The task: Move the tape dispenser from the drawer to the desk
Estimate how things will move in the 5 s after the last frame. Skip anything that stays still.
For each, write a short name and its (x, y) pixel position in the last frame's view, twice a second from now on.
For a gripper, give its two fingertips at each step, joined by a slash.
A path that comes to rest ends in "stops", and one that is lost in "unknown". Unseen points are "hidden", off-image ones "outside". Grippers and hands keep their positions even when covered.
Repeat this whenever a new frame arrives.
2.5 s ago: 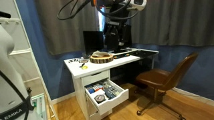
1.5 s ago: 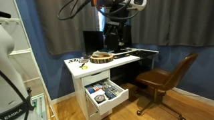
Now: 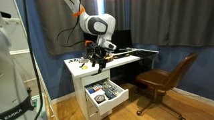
gripper: (99, 72)/(94, 67) (99, 75)/(94, 70) (99, 75)/(94, 70) (100, 78)/(97, 72) (100, 87)/(100, 80) (100, 95)/(101, 89) (101, 95)/(101, 89) (101, 95)/(100, 90) (102, 97)/(100, 91) (103, 99)/(100, 94) (102, 100)/(100, 95)

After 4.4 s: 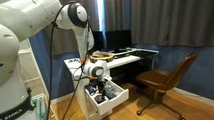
clear tape dispenser: (100, 98) (101, 98) (101, 98) (101, 98) (101, 95) (100, 85) (95, 74) (93, 72) (92, 69) (92, 63) (95, 65)
gripper: (103, 99)/(100, 93) (102, 100)/(100, 95) (102, 99)/(100, 95) (102, 99)/(100, 95) (102, 96)/(100, 92) (102, 86)/(101, 82) (94, 72)/(94, 67) (94, 72)/(94, 67) (92, 68)/(92, 64) (93, 62)/(94, 58) (96, 63)/(99, 60)

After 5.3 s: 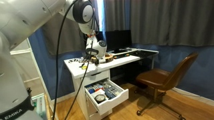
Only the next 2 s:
gripper: (97, 66)/(99, 62) (97, 67)/(100, 63) (96, 66)/(99, 60) (96, 64)/(96, 58) (96, 62)/(94, 58)

